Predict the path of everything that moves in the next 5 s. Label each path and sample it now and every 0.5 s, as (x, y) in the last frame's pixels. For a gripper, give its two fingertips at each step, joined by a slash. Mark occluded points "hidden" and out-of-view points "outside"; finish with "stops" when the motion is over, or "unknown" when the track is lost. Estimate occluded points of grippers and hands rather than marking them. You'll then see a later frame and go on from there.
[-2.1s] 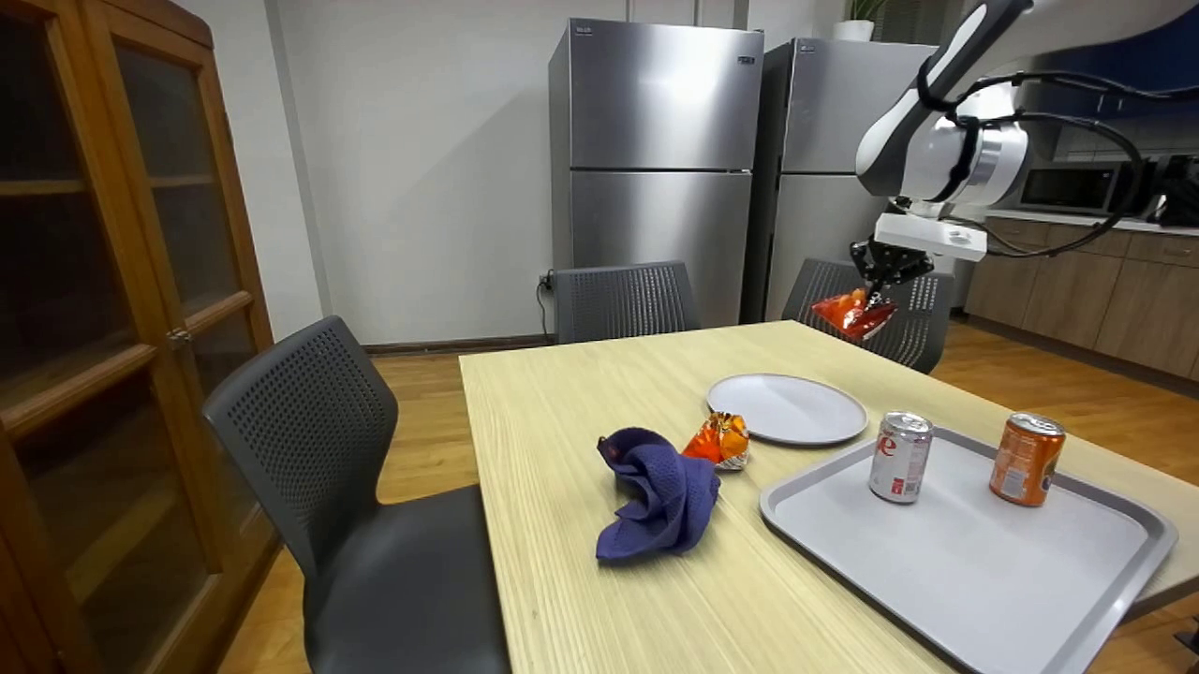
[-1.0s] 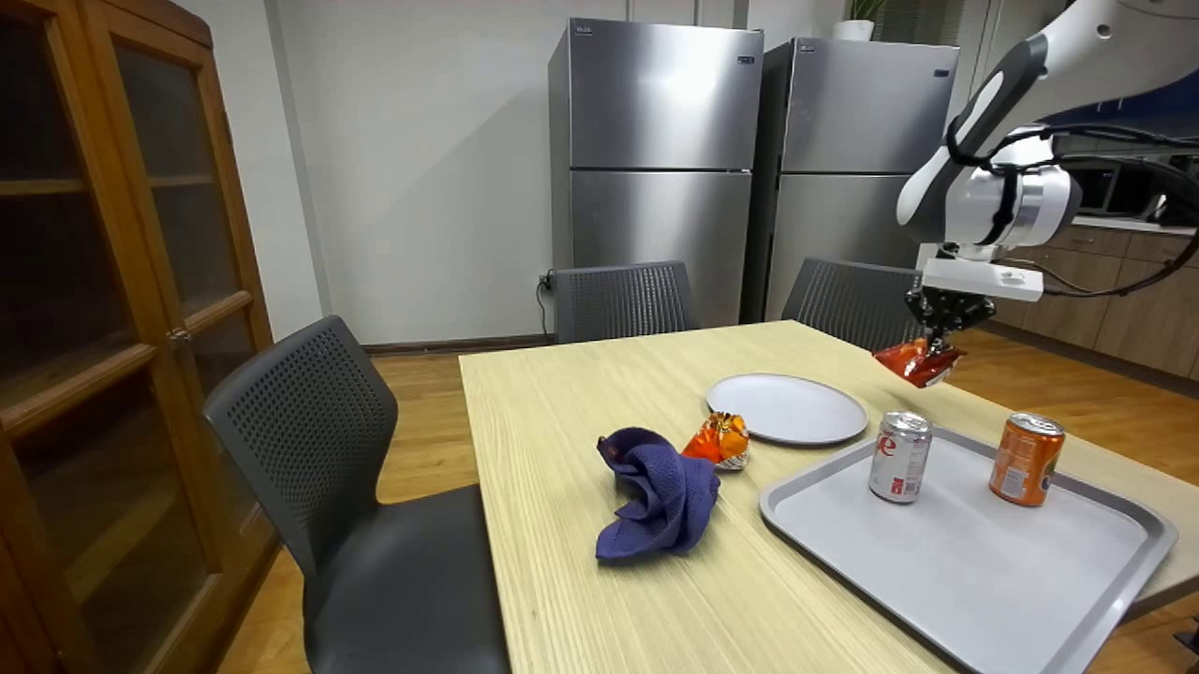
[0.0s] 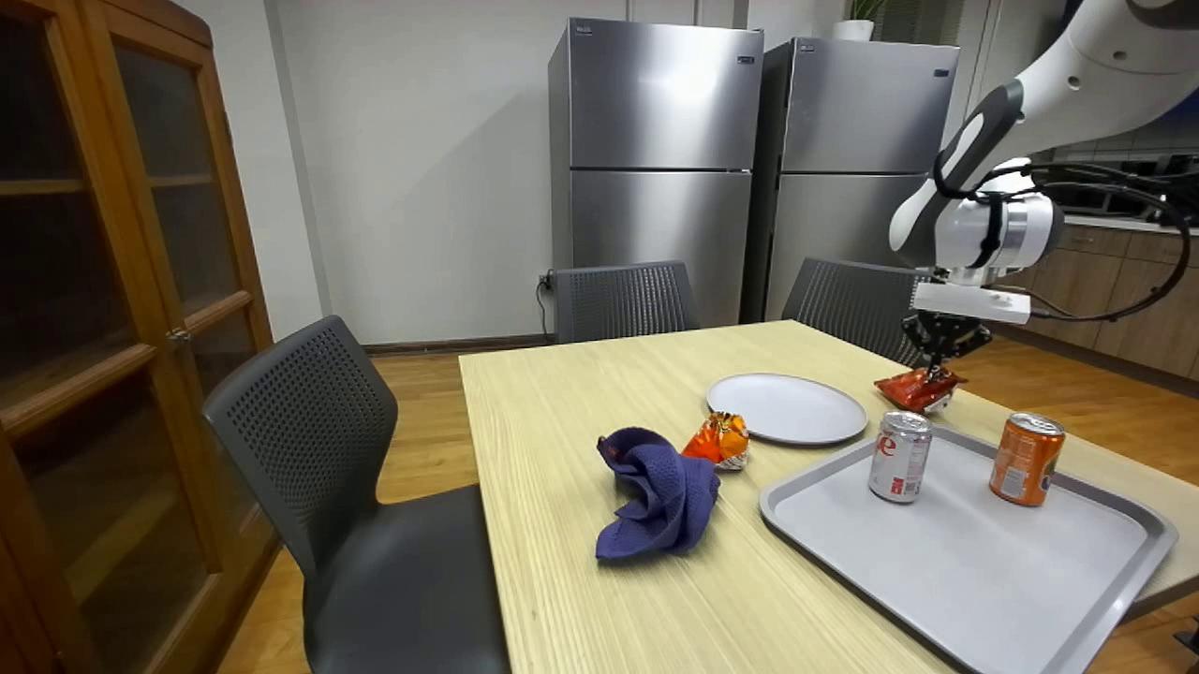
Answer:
gripper: (934, 373)/(933, 373) (939, 369)/(919, 366) (933, 321)/(884, 315) (924, 297)/(870, 293) (920, 293)/(865, 291) (929, 294)/(872, 294) (947, 292)/(888, 293) (952, 295)/(893, 297) (951, 300)/(892, 302) (968, 316)/(908, 319) (997, 336)/(935, 339)

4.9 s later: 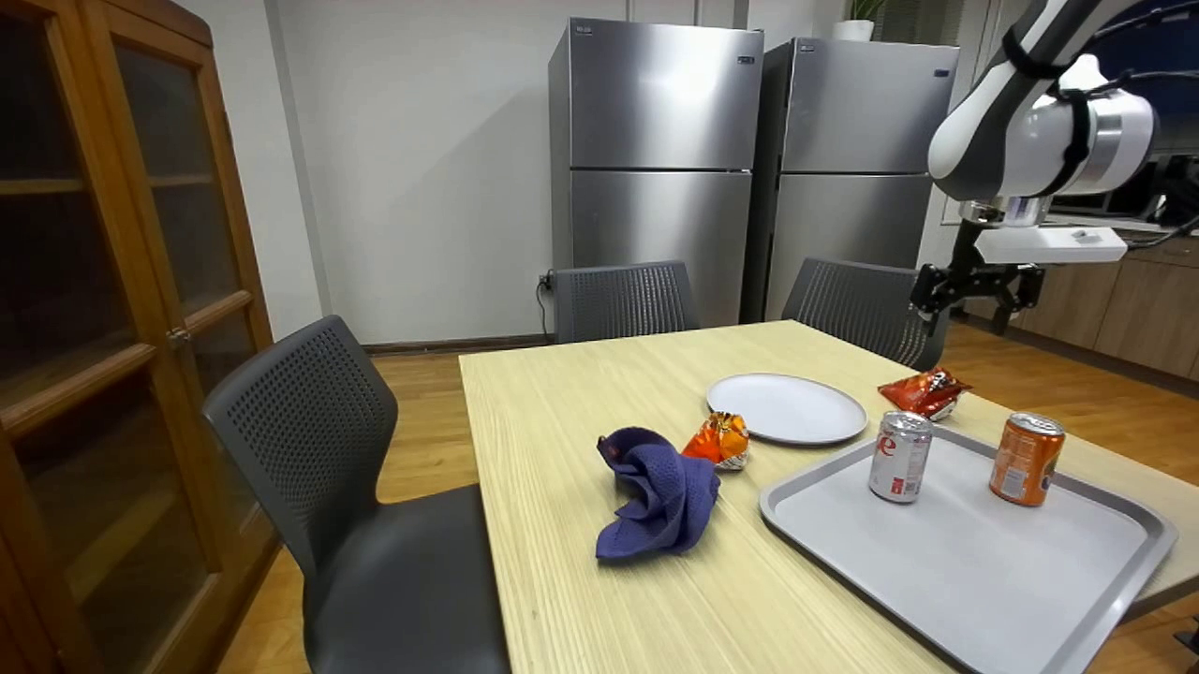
gripper: (993, 332)/(931, 336) (1023, 361)/(958, 364) (1046, 383)/(978, 386) (1062, 401)/(991, 402) (1074, 417)/(1002, 419) (1079, 431)/(1006, 433) (1080, 446)/(1008, 449) (1076, 445)/(1005, 448) (1063, 441)/(998, 444) (1051, 445)/(1005, 447) (1047, 435)/(1001, 437)

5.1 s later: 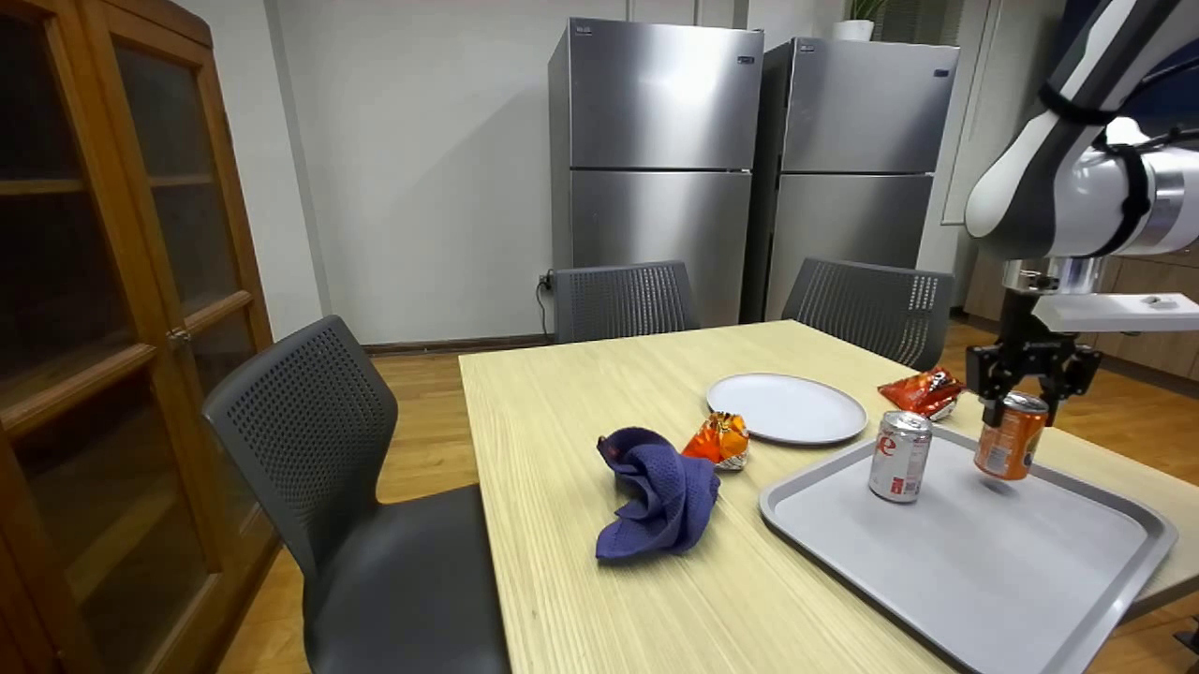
orange soda can: (1010, 434) (970, 396) (923, 376) (882, 364) (852, 359) (839, 367) (830, 371) stops
gripper: (1040, 424)/(995, 426) (1001, 384)/(959, 386) (949, 363)/(910, 365) (901, 354)/(866, 356) (874, 351)/(842, 353) (858, 358)/(827, 361) (848, 364)/(819, 366) (847, 364)/(817, 367) (855, 351)/(812, 355) (858, 329)/(815, 333) (870, 318)/(827, 323)

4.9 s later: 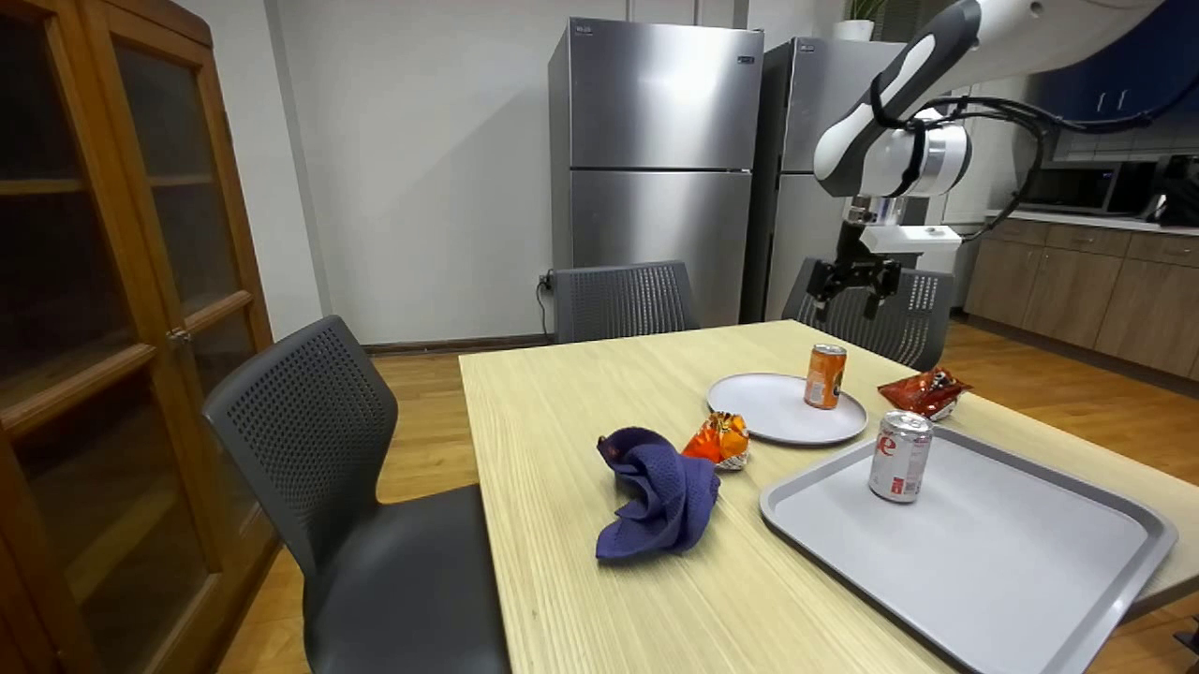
gripper: (867, 319)/(824, 323) (889, 316)/(843, 320) (916, 321)/(867, 325) (933, 343)/(884, 348) (934, 366)/(887, 373) (932, 385)/(889, 396) (926, 402)/(887, 418) (923, 421)/(887, 440) stops

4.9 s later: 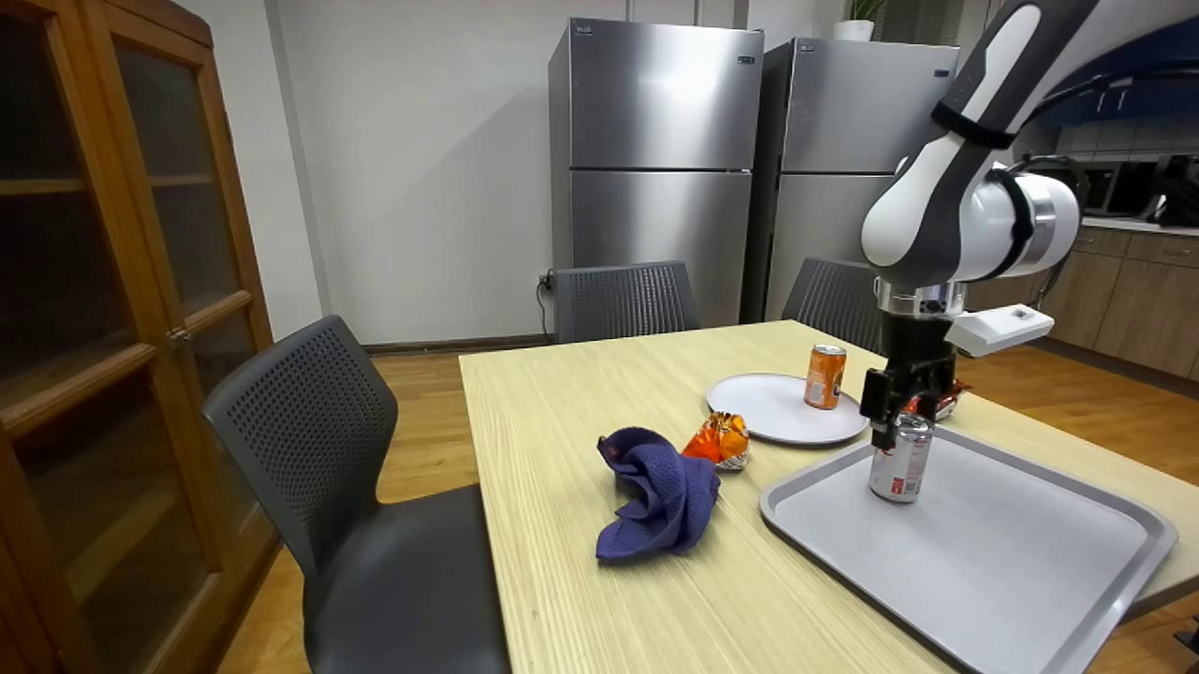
silver soda can: (901, 457) (901, 457) (901, 457) (901, 457) (901, 457) (893, 446) (872, 412) (848, 391) (826, 388) (803, 388) (785, 394)
gripper: (921, 428)/(885, 448) (923, 430)/(887, 450) (923, 432)/(887, 452) (926, 440)/(890, 460) (920, 451)/(897, 465) (914, 443)/(891, 457) (891, 404)/(868, 417) (866, 383)/(845, 396) (840, 381)/(820, 392) (817, 382)/(798, 393) (800, 388)/(781, 399)

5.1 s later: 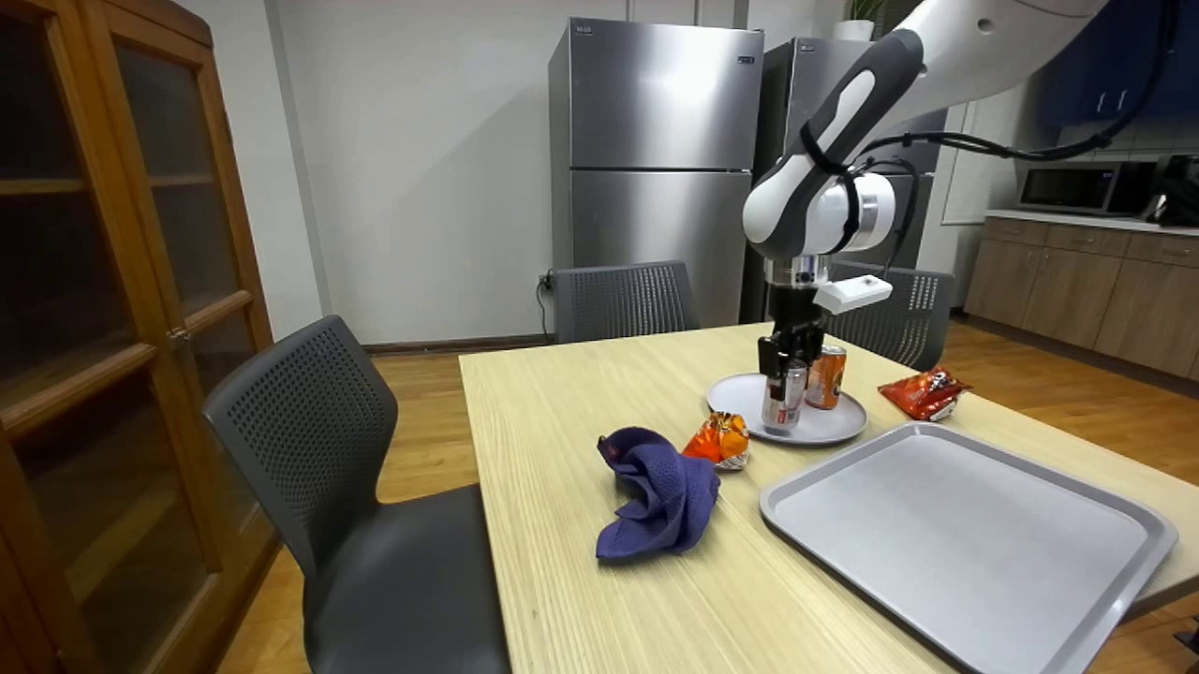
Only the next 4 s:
gripper: (799, 389)/(780, 400) (797, 391)/(775, 403) (798, 358)/(773, 374) (814, 342)/(790, 355) (851, 355)/(823, 366) (895, 382)/(858, 392) (930, 394)/(884, 407) stops

